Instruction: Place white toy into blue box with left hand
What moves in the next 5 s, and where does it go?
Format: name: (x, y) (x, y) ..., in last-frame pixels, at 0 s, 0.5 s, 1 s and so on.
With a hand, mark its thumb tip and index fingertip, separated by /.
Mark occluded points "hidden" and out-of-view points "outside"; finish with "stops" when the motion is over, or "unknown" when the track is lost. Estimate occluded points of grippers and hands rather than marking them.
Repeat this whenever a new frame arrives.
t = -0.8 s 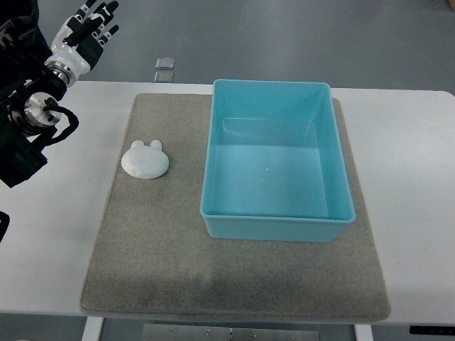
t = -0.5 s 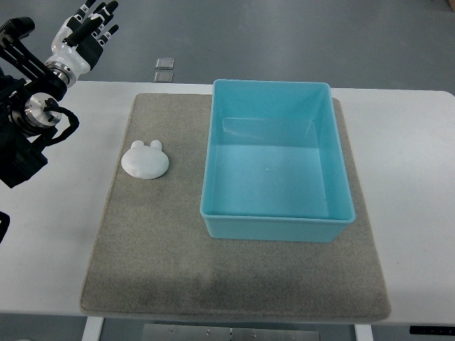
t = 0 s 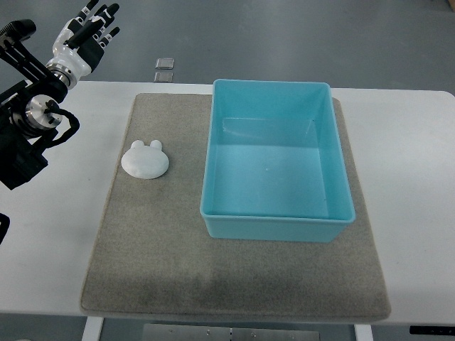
white plush toy: (145, 161) (145, 161) (145, 161) (145, 161) (145, 161) (145, 161) (145, 161) (147, 158) (146, 154) (147, 148) (165, 119)
black and white robot hand: (117, 7)/(96, 1) (135, 16)/(116, 5) (154, 39)/(141, 17) (175, 95)/(176, 47) (150, 139)/(169, 91) (135, 170)/(168, 124) (139, 176)/(173, 135) (144, 173)/(173, 139) (147, 163)/(164, 143) (152, 153)/(164, 138) (170, 124)/(180, 108)

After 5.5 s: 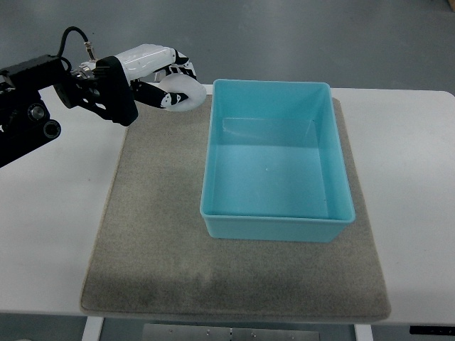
white plush toy: (183, 91) (218, 104) (254, 118) (250, 149) (245, 180) (242, 199) stops
black and white robot hand: (187, 97)/(196, 78) (222, 110)/(232, 92) (258, 124)/(269, 106) (248, 125)/(264, 95) (238, 126)/(259, 84) (220, 116)/(237, 67) (192, 85)/(189, 38) (167, 55)/(146, 20) (146, 37)/(125, 20) (141, 36)/(124, 22) (139, 36)/(122, 24)

